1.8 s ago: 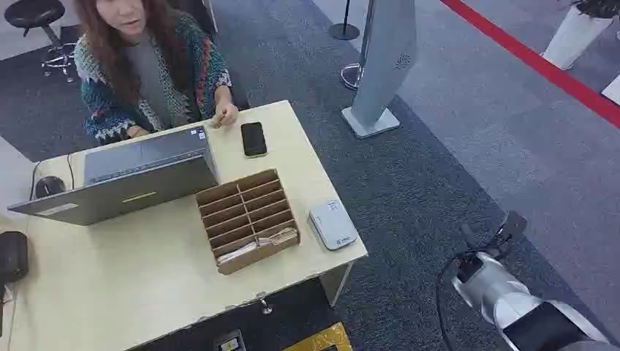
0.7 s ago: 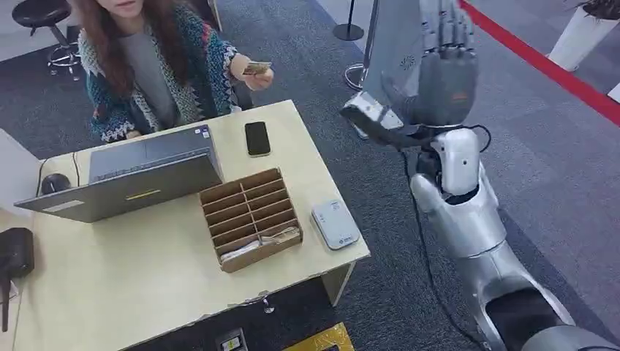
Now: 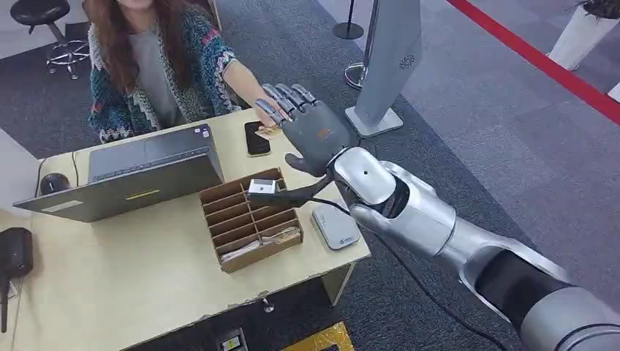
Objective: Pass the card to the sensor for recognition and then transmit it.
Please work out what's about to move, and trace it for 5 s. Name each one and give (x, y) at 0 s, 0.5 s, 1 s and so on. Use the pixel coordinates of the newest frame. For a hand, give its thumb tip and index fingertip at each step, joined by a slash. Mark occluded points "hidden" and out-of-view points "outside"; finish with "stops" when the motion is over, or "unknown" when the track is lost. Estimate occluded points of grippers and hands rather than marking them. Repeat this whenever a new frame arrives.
yellow printed card: (268, 130) (278, 156) (278, 153) (278, 150) (317, 159) (325, 185) (332, 205) (335, 212) (338, 206) (316, 137) (281, 137)
robot hand: (287, 157)/(258, 101) (282, 163)/(253, 112) (279, 151)/(260, 109) (277, 139)/(267, 106) (318, 148)/(316, 119) (326, 174)/(322, 149) (333, 192)/(329, 171) (335, 200)/(331, 180) (339, 194)/(337, 175) (317, 126)/(315, 95) (283, 129)/(276, 100)
human hand on the right: (270, 126)/(280, 131) (274, 152)/(285, 155) (261, 136)/(269, 144) (248, 120)/(254, 133) (178, 105)/(176, 114) outside outside (217, 112)/(223, 118) (223, 89)/(221, 95) (274, 101)/(286, 110) (256, 116)/(267, 124)

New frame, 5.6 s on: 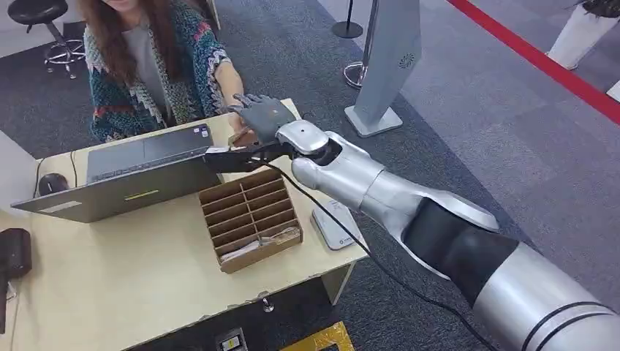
yellow printed card: (239, 137) (228, 138) (224, 141) stops
robot hand: (242, 132)/(229, 107) (223, 141)/(231, 86) (251, 179)/(242, 125) (284, 210)/(258, 163) (299, 223)/(274, 173) (294, 249)/(272, 196) (290, 253)/(267, 203) (286, 262)/(265, 213) (286, 253)/(275, 222) (284, 235)/(282, 221) (286, 221)/(284, 209)
human hand on the right: (233, 135)/(245, 141) (224, 129)/(233, 138) (219, 129)/(228, 137) stops

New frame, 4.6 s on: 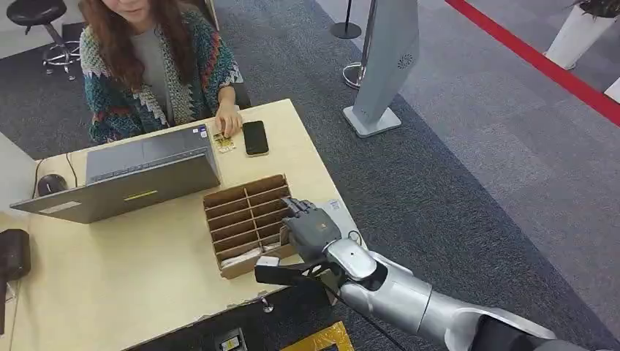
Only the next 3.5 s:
pale cream card: (284, 237) (284, 225) (277, 163) (258, 128) (248, 123) (246, 124) (235, 124) (229, 128)
robot hand: (284, 231)/(283, 220) (287, 218)/(285, 207) (277, 152)/(276, 141) (257, 117)/(253, 104) (246, 118)/(241, 93) (247, 130)/(241, 82) (317, 50)/(305, 16) (411, 84)/(439, 32)
human hand on the right: (218, 130)/(227, 137) (218, 130)/(227, 137) (218, 127)/(227, 134) (228, 123)/(237, 128) (241, 124)/(251, 127) (240, 126)/(251, 126) (228, 124)/(241, 124) (223, 122)/(232, 125)

